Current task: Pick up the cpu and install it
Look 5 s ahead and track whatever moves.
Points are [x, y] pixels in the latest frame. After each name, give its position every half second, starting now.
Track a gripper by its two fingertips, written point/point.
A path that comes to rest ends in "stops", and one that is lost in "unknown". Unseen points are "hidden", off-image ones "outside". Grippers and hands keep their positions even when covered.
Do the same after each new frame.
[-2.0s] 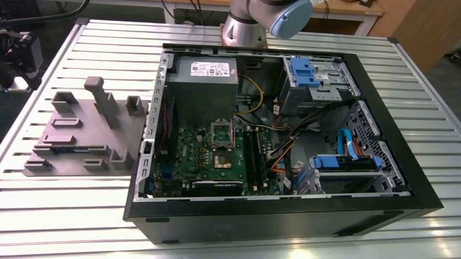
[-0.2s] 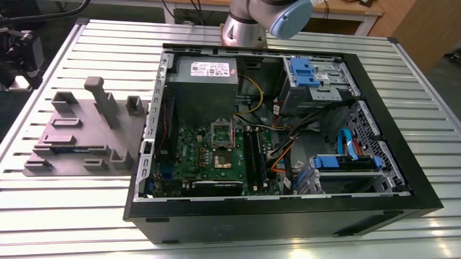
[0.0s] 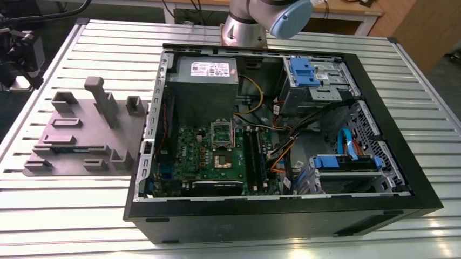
square silver CPU: [19, 83] [19, 83] [18, 81] [14, 77] [10, 72] [6, 67] [3, 63] stops
gripper: [40, 91]/[18, 91] [40, 91]/[18, 91] [39, 89]/[16, 89] [36, 85]/[13, 85] [32, 80]/[8, 80] [28, 75]/[4, 75] [24, 71]/[0, 71] stops

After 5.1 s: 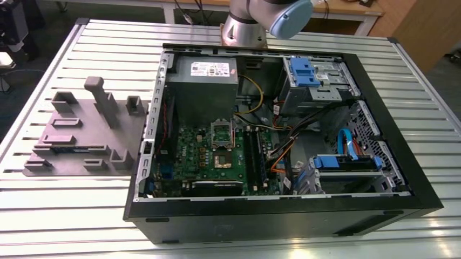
square silver CPU: [2, 60] [4, 60] [5, 60] [7, 60] [10, 60] [11, 60] [12, 60] [13, 60] [15, 60] [16, 60] [18, 60]
gripper: [24, 68]/outside [26, 68]/[1, 68] [27, 68]/[3, 68] [28, 68]/[4, 68] [31, 69]/[7, 68] [32, 69]/[8, 68] [34, 69]/[9, 68] stops

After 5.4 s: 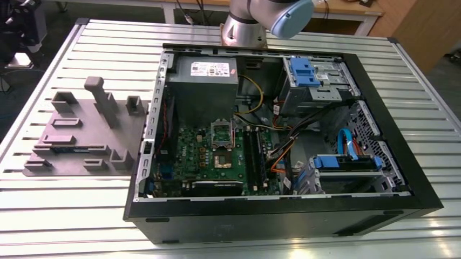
square silver CPU: [20, 60] [23, 61] [25, 61] [28, 61] [30, 61] [35, 62] [40, 63] [45, 63] [50, 64] stops
gripper: [41, 69]/[17, 68] [42, 69]/[18, 68] [44, 69]/[20, 68] [47, 69]/[23, 68] [50, 69]/[26, 69] [57, 69]/[33, 69] [65, 70]/[41, 70] [69, 71]/[46, 71] stops

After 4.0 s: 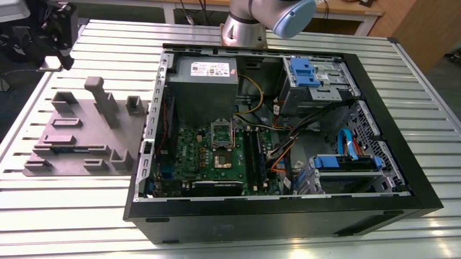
square silver CPU: [50, 64] [50, 63] [49, 62] [53, 62] [57, 62] [60, 62] [62, 62] [65, 62] [66, 62] stops
gripper: [69, 71]/[46, 71] [68, 69]/[44, 69] [68, 69]/[44, 69] [71, 69]/[48, 69] [75, 69]/[52, 69] [78, 69]/[55, 69] [80, 69]/[57, 69] [83, 69]/[59, 69] [84, 69]/[61, 69] stops

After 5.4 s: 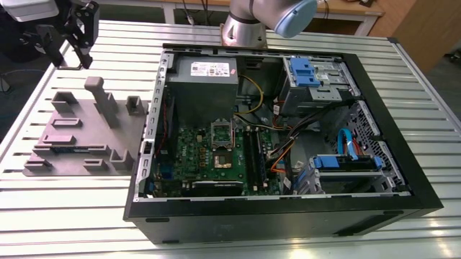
square silver CPU: [70, 63] [71, 63] [72, 63] [73, 63] [75, 63] [77, 63] [78, 63] [78, 63] [80, 63] [84, 63] [89, 63]
gripper: [88, 69]/[64, 69] [88, 69]/[65, 69] [89, 69]/[66, 69] [91, 69]/[67, 69] [93, 69]/[69, 69] [94, 69]/[71, 69] [95, 69]/[72, 69] [95, 69]/[72, 69] [96, 69]/[73, 69] [100, 69]/[77, 69] [105, 69]/[82, 69]

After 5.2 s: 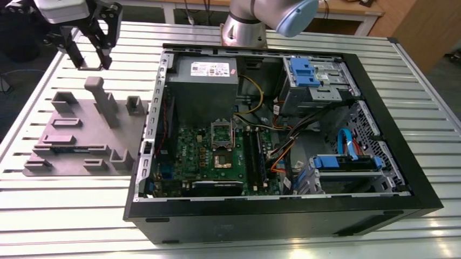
square silver CPU: [91, 63] [98, 63] [106, 63] [113, 64] [120, 64] [127, 64] [128, 64] [130, 64] [132, 64] stops
gripper: [108, 70]/[85, 69] [115, 70]/[92, 69] [123, 70]/[100, 69] [132, 70]/[109, 70] [138, 70]/[115, 70] [141, 70]/[118, 70] [143, 70]/[120, 70] [144, 70]/[122, 70] [146, 70]/[123, 70] [149, 70]/[126, 70] [150, 70]/[127, 70]

